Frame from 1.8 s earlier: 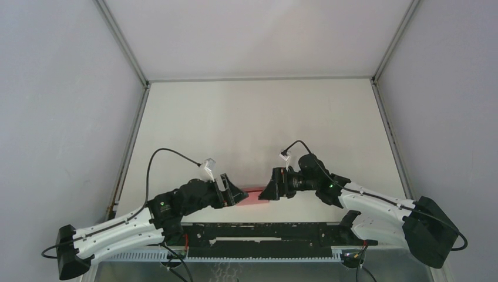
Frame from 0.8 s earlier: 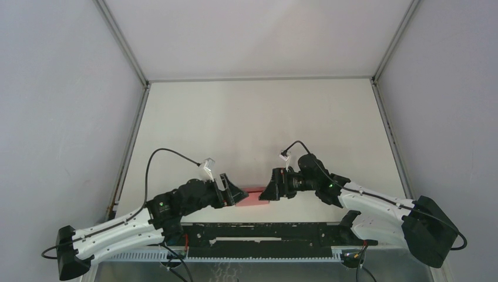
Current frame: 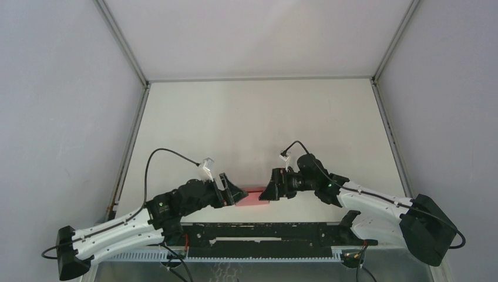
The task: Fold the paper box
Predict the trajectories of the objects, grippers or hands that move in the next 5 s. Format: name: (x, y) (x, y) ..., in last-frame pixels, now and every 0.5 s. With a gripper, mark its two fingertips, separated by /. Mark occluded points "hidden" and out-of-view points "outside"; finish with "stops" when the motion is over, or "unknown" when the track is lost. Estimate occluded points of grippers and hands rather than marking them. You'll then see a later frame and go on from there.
robot's left gripper: (233, 195)/(247, 193) (232, 196)/(246, 193) (229, 196)/(243, 194) (223, 196)/(231, 195) (217, 183)/(224, 183) (219, 182)/(229, 184) (226, 184)/(240, 192) (232, 188)/(245, 201) (235, 185)/(246, 201) (238, 188)/(248, 204) (239, 189)/(249, 204)
robot's right gripper: (260, 197)/(270, 195) (261, 197)/(272, 195) (266, 197)/(278, 194) (273, 187)/(281, 183) (280, 182)/(286, 178) (274, 191)/(280, 185) (271, 191)/(277, 185) stops

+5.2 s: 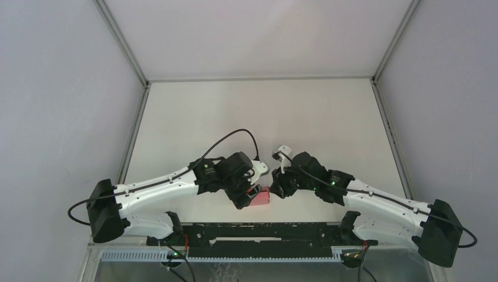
robot's right gripper: (270, 189)/(275, 184) (270, 189)/(275, 184) (270, 189)/(275, 184) (269, 189)/(274, 184) (269, 189)/(274, 184) (271, 185)/(274, 181) (268, 183)/(272, 180) (266, 180)/(269, 177) (269, 178)/(275, 173) (268, 176)/(273, 171) (266, 179)/(270, 174)

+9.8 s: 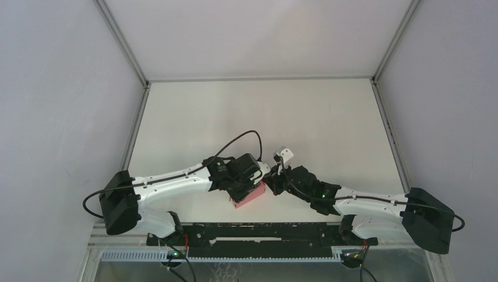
robot's left gripper: (239, 193)/(243, 198) (239, 192)/(244, 198) (242, 189)/(246, 194) (243, 186)/(248, 192) (243, 186)/(248, 191) (243, 186)/(248, 191) (243, 185)/(248, 191) (243, 185)/(248, 190) (243, 184)/(248, 190) (242, 183)/(247, 189) (242, 180)/(248, 186)

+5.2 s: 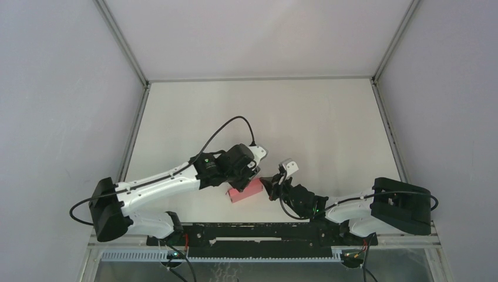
robot's left gripper: (241, 177)/(248, 183) (230, 173)/(232, 174) (224, 187)/(228, 188) stops

